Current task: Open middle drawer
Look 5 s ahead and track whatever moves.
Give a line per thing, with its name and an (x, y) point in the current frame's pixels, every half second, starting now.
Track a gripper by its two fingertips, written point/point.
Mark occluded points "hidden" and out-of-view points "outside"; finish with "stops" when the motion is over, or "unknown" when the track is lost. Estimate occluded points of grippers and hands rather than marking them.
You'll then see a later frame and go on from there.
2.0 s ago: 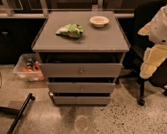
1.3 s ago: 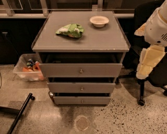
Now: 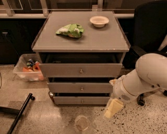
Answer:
robot gripper with yellow fingers: (110, 82)/(106, 118) (110, 82)/(105, 118) (107, 83)/(101, 116) (102, 84)/(95, 112) (101, 85)/(92, 111) (100, 84)/(91, 108) (99, 81)/(91, 103) (98, 80)/(90, 100) (95, 79)/(88, 99) (92, 79)/(87, 99) (91, 79)/(85, 99)

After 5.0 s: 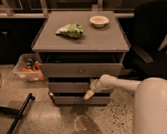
gray middle drawer with knob: (82, 82) (82, 82) (82, 82) (82, 82) (81, 83) (81, 85) (81, 85) (81, 87) stops
robot gripper with yellow fingers: (91, 79)/(85, 99) (90, 79)/(84, 98) (89, 79)/(83, 96) (88, 80)/(83, 94) (87, 84)/(85, 90) (86, 86)/(84, 92) (86, 87)/(85, 93) (87, 89)/(85, 95) (91, 83)/(85, 102) (91, 84)/(84, 104) (90, 87)/(85, 108)

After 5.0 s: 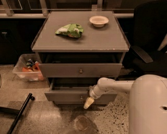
gray middle drawer with knob: (81, 87) (81, 90) (81, 93) (81, 95) stops
robot gripper with yellow fingers: (90, 87)/(85, 108) (91, 92)/(87, 109) (91, 98)/(89, 106) (90, 101)/(89, 108) (91, 103)/(89, 115) (92, 94)/(89, 118) (94, 88)/(90, 109) (94, 88)/(93, 95) (94, 90)/(93, 93) (94, 94)/(93, 98) (94, 99)/(94, 102)

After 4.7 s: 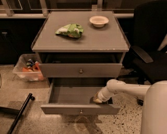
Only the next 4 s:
gray middle drawer with knob: (81, 96) (81, 97) (81, 98) (81, 100) (81, 101) stops
robot gripper with yellow fingers: (94, 97)/(93, 100) (94, 100)/(94, 103) (95, 99)/(94, 106) (96, 96)/(95, 109) (97, 93)/(95, 111) (97, 93)/(95, 112) (97, 93)/(95, 112) (98, 92)/(95, 113) (98, 90)/(94, 114)

